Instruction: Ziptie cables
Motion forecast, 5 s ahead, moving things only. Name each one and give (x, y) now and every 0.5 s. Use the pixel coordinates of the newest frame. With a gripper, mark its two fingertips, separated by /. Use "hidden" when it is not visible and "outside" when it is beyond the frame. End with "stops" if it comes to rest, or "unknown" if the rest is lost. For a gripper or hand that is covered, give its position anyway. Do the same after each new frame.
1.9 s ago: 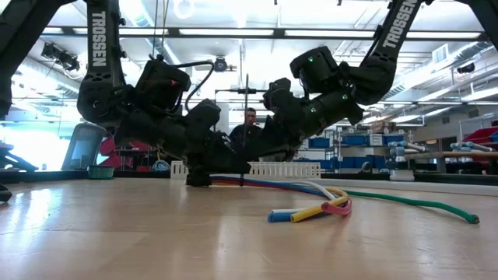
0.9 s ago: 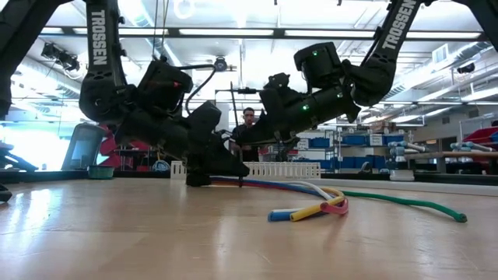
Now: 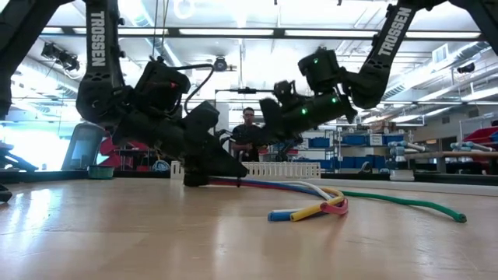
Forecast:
black zip tie: (238, 159) (232, 176) (231, 176) (232, 144) (232, 138) (232, 159) (232, 159) (232, 159) (234, 164) (237, 170) (243, 161)
robot's left gripper: (244, 177)/(245, 176) (237, 172)/(238, 170) (237, 173)/(239, 166) (239, 149)/(237, 139) (235, 84)/(231, 75) (202, 130)/(199, 128) (185, 162)/(178, 163) (195, 174)/(190, 174) (189, 185)/(185, 186) (194, 174)/(193, 174) (217, 140)/(216, 141)
robot's right gripper: (249, 139)/(249, 139) (276, 183)/(276, 183) (275, 185)/(275, 185) (295, 165)/(295, 165) (324, 188)/(324, 188) (321, 186)/(321, 186) (286, 155)/(287, 156) (281, 150)/(285, 156) (259, 182)/(264, 185) (256, 144)/(260, 144) (260, 158)/(263, 157)

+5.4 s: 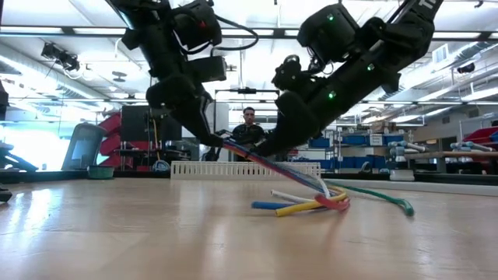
multicolored cable bundle: (304, 181) (303, 177) (304, 173) (307, 171) (309, 168) (312, 165) (312, 161) (309, 157) (305, 152) (318, 153) (335, 152)
black zip tie: (247, 155) (254, 160) (256, 160) (259, 158) (272, 157) (284, 156) (292, 156) (293, 157) (301, 157) (315, 148) (326, 141)
robot's left gripper: (210, 143)/(209, 143) (221, 136)/(220, 136) (223, 135)/(223, 135) (221, 134)/(221, 134) (221, 124)/(221, 124) (225, 126)/(225, 126) (229, 126)/(229, 124) (230, 136)/(231, 135) (239, 131)/(239, 132) (222, 141)/(224, 144) (225, 165)/(227, 167)
robot's right gripper: (258, 153)/(262, 152) (260, 155)/(263, 153) (277, 174)/(278, 174) (279, 175)/(279, 175) (285, 184)/(286, 184) (277, 158)/(277, 158) (283, 157)/(283, 157) (273, 147)/(273, 147) (278, 145)/(278, 145) (297, 146)/(298, 146) (306, 139)/(307, 139)

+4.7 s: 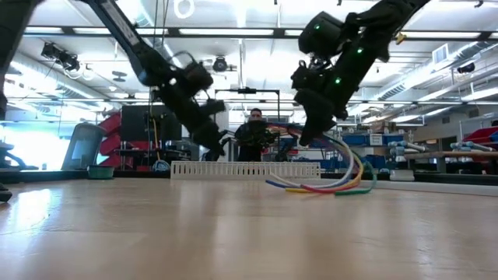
multicolored cable bundle: (328, 154) (339, 151) (353, 151) (363, 149) (367, 146) (361, 142) (325, 109) (258, 76) (196, 77) (164, 86) (197, 101)
black zip tie: (319, 143) (331, 140) (350, 138) (358, 136) (355, 133) (346, 128) (303, 78) (240, 45) (187, 49) (156, 61) (175, 82)
white slotted cable duct: (245, 170) (243, 170) (227, 167) (210, 169) (201, 171) stops
robot's left gripper: (223, 153)/(225, 155) (218, 178)/(218, 178) (201, 174)/(201, 174) (172, 184)/(172, 184) (181, 179)/(179, 181) (202, 139)/(202, 138) (217, 64)/(218, 56) (187, 23)/(187, 16) (144, 63)/(147, 62) (123, 100)/(127, 101) (122, 101)/(127, 102)
robot's right gripper: (301, 143)/(301, 143) (309, 140)/(309, 140) (331, 135)/(331, 135) (344, 130)/(345, 130) (341, 129)/(341, 129) (330, 121)/(330, 121) (287, 62)/(287, 62) (228, 21)/(228, 22) (156, 9)/(157, 10) outside (160, 89)/(161, 89)

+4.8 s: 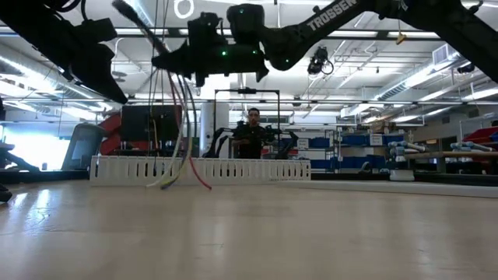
multicolored cable bundle: (173, 97) (232, 106) (292, 115) (275, 132) (240, 152) (240, 155) (226, 173) (226, 173) (226, 173) (228, 174) (244, 160)
black zip tie: (156, 78) (203, 89) (251, 100) (231, 121) (193, 143) (198, 145) (178, 160) (178, 160) (178, 160) (180, 160) (200, 145)
robot's left gripper: (123, 100)/(127, 101) (119, 103)/(123, 105) (121, 102)/(126, 103) (123, 103)/(128, 103) (129, 99)/(134, 97) (141, 97)/(145, 94) (163, 136)/(168, 138) (158, 152)/(160, 156) (132, 171)/(134, 176) (133, 185)/(135, 187) (165, 134)/(165, 136)
robot's right gripper: (153, 58)/(153, 58) (196, 64)/(197, 64) (275, 79)/(275, 79) (204, 125)/(204, 125) (199, 145)/(199, 143) (206, 150)/(206, 147) (226, 125)/(225, 124) (289, 144)/(286, 145) (297, 145)/(295, 145) stops

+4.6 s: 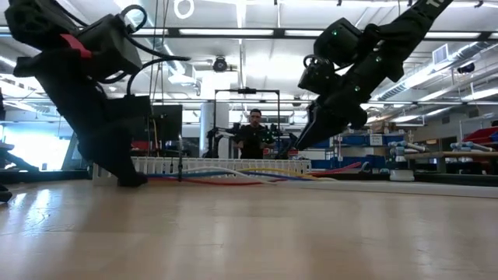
multicolored cable bundle: (228, 174) (248, 157) (269, 140) (286, 125) (290, 122) (295, 116) (298, 115) (297, 113) (290, 110) (272, 114) (258, 128)
black zip tie: (181, 159) (205, 141) (229, 123) (249, 108) (252, 105) (254, 104) (258, 96) (253, 96) (235, 106) (213, 123) (213, 136)
robot's left gripper: (135, 185)/(135, 187) (171, 121)/(171, 122) (193, 100)/(193, 102) (215, 85)/(216, 86) (230, 73)/(230, 74) (236, 63)/(237, 64) (234, 61)/(235, 62) (238, 54)/(239, 54) (217, 60)/(219, 61) (184, 90)/(184, 92) (167, 129)/(168, 130)
robot's right gripper: (297, 147)/(295, 146) (297, 147)/(295, 146) (263, 91)/(261, 91) (260, 90)/(259, 90) (261, 97)/(262, 97) (279, 124)/(282, 123) (287, 134)/(290, 134) (287, 166)/(288, 166) (291, 136)/(291, 136) (300, 140)/(300, 140) (305, 145)/(305, 145)

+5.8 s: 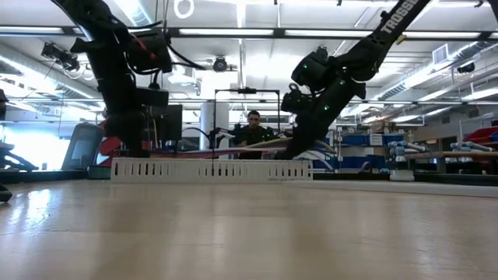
multicolored cable bundle: (235, 151) (237, 162) (237, 164) (238, 166) (239, 168) stops
black zip tie: (213, 158) (215, 164) (219, 163) (223, 162) (230, 162) (233, 162) stops
white slotted cable duct: (212, 170) (215, 170) (218, 170) (222, 170) (225, 171) stops
robot's left gripper: (140, 155)/(140, 156) (136, 155)/(137, 161) (129, 157)/(130, 163) (132, 156)/(134, 162) (145, 158)/(147, 161) (151, 152)/(154, 156) (159, 147)/(163, 152) (151, 167)/(154, 174) stops
robot's right gripper: (283, 160)/(283, 160) (281, 159)/(281, 160) (289, 161)/(289, 161) (303, 144)/(303, 145) (319, 165)/(319, 164) (311, 142)/(311, 143) (312, 152)/(313, 152) (320, 151)/(321, 150) (321, 151)/(321, 151) (336, 160)/(336, 160) (319, 154)/(319, 154)

